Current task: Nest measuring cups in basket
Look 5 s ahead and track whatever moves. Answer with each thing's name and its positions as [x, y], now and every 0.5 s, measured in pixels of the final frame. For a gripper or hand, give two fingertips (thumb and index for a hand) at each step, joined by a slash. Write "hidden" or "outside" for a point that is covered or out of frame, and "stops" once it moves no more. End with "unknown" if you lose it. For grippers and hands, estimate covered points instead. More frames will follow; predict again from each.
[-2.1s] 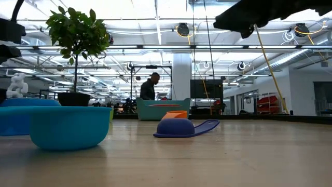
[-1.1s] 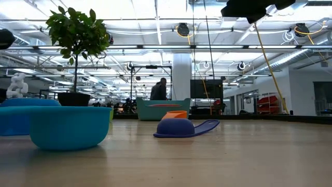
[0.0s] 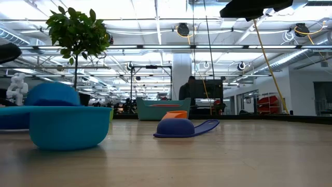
blue measuring cup: [46, 108] [89, 81] [120, 40] [148, 9] [162, 23] [168, 44] [169, 55] stops
robot's left gripper: outside [41, 95]/[41, 95] [89, 40]/[89, 40] [125, 14]/[125, 14] [148, 33]/[148, 33] [152, 54]/[152, 54] [150, 61]/[150, 61] stops
robot's right gripper: [227, 9]/[222, 14] [221, 12]/[217, 17] [200, 41]/[198, 39] [190, 47]/[190, 45] [194, 42]/[195, 40] [194, 42]/[195, 44] [182, 42]/[182, 48] [185, 44]/[183, 50] [184, 45]/[183, 50] [183, 49]/[182, 53] [183, 54]/[182, 58]

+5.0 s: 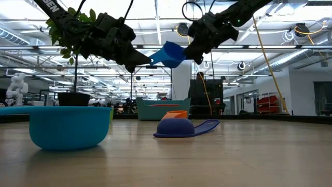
blue measuring cup: [170, 55] [170, 56] [170, 58] [167, 59] [170, 64] [161, 73] [167, 81] [167, 91] [169, 99] [169, 108] [169, 108]
robot's left gripper: [150, 61]/[150, 61] [150, 61]/[150, 61] [149, 62]/[149, 62] [152, 65]/[152, 63] [147, 57]/[149, 53] [137, 41]/[139, 38] [132, 39]/[134, 36] [132, 39]/[134, 35] [132, 39]/[134, 36] [132, 40]/[134, 37] [133, 37]/[134, 34]
robot's right gripper: [183, 54]/[182, 58] [183, 52]/[182, 56] [183, 52]/[182, 56] [181, 53]/[181, 53] [184, 57]/[184, 57] [173, 67]/[173, 67] [180, 75]/[180, 75] [180, 84]/[180, 84] [181, 88]/[181, 90] [181, 89]/[182, 92] [167, 79]/[170, 79]

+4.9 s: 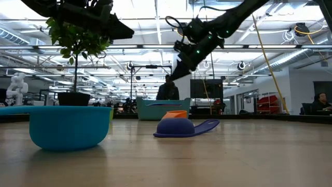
blue measuring cup: [169, 108] [169, 108] [169, 108] [173, 106] [175, 107] stops
red measuring cup: [169, 110] [169, 110] [169, 110] [173, 108] [175, 109] stops
human hand: outside outside [224, 3]/[200, 32] [245, 7]/[220, 47] [256, 4]/[232, 44] [261, 3]/[239, 40] [266, 3]/[244, 38] [272, 2]/[252, 34] [286, 1]/[265, 30] [301, 8]/[276, 46] [316, 16]/[286, 62]
robot's left gripper: [133, 37]/[134, 34] [130, 39]/[133, 37] [128, 45]/[131, 43] [128, 44]/[131, 42] [128, 45]/[131, 43] stops
robot's right gripper: [172, 79]/[174, 80] [158, 89]/[160, 88] [155, 99]/[158, 97] [161, 106]/[161, 103] [169, 109]/[167, 106] [166, 107]/[166, 104] [168, 107]/[170, 106] [167, 107]/[164, 105] [169, 108]/[167, 106] [168, 101]/[170, 100] [167, 105]/[170, 104]

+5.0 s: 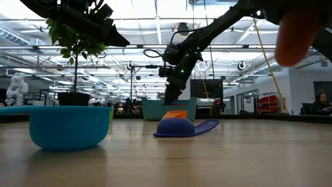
human hand: [316, 16]/[286, 62] [331, 36]/[330, 75] [331, 26]/[329, 66] [331, 10]/[329, 49] [290, 3]/[258, 41] outside outside outside outside outside outside
robot's left gripper: [127, 46]/[130, 45] [128, 45]/[131, 43] [128, 45]/[131, 43] [128, 45]/[131, 43] [128, 45]/[131, 43] [128, 44]/[131, 42] [132, 20]/[132, 15] [133, 8]/outside [134, 8]/outside [141, 5]/outside outside
robot's right gripper: [167, 105]/[170, 104] [171, 109]/[174, 108] [169, 108]/[171, 107] [167, 107]/[167, 107] [164, 107]/[164, 106] [164, 98]/[164, 97] [168, 53]/[169, 58] [206, 40]/[199, 51] [291, 26]/[267, 49] outside outside

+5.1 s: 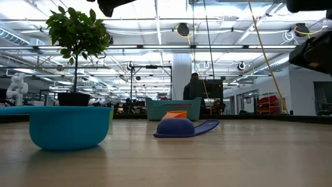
yellow measuring cup: hidden hidden hidden hidden hidden [322, 125] [323, 124] [324, 123] [310, 113] [261, 80] [209, 43]
robot's left gripper: outside outside outside outside [321, 60]/outside [276, 98]/[257, 127] [281, 107]/[262, 137] [301, 129]/[290, 146] [288, 123]/[288, 124] [238, 53]/[238, 53] [194, 22]/[194, 22]
robot's right gripper: outside outside outside outside outside outside outside outside outside [311, 19]/[302, 38] [250, 17]/[251, 17]

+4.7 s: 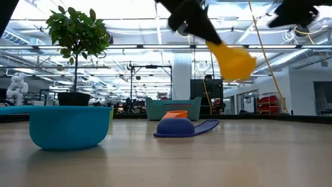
yellow measuring cup: [233, 61] [192, 31] [183, 35] [182, 54] [184, 71] [185, 86] [185, 79] [173, 75] [171, 82] [174, 92] [172, 101]
teal basket: [173, 110] [173, 110] [173, 110] [173, 110] [173, 110] [171, 109] [166, 109] stops
robot's left gripper: [218, 41]/[218, 41] [181, 17]/[181, 17] [167, 26]/[167, 26] [167, 44]/[167, 44] [170, 69]/[170, 69] [170, 74]/[170, 73] [169, 70]/[169, 70] [159, 54]/[159, 54] [161, 66]/[162, 66] [166, 77]/[166, 77] [161, 87]/[164, 82]
robot's right gripper: [273, 12]/[268, 23] [246, 29]/[248, 26] [229, 52]/[231, 48] [228, 57]/[230, 55] [228, 57]/[230, 56] [229, 62]/[231, 60] [230, 65]/[231, 63] [230, 66]/[232, 63] [230, 65]/[231, 63] [231, 67]/[232, 65] [231, 68]/[232, 66]

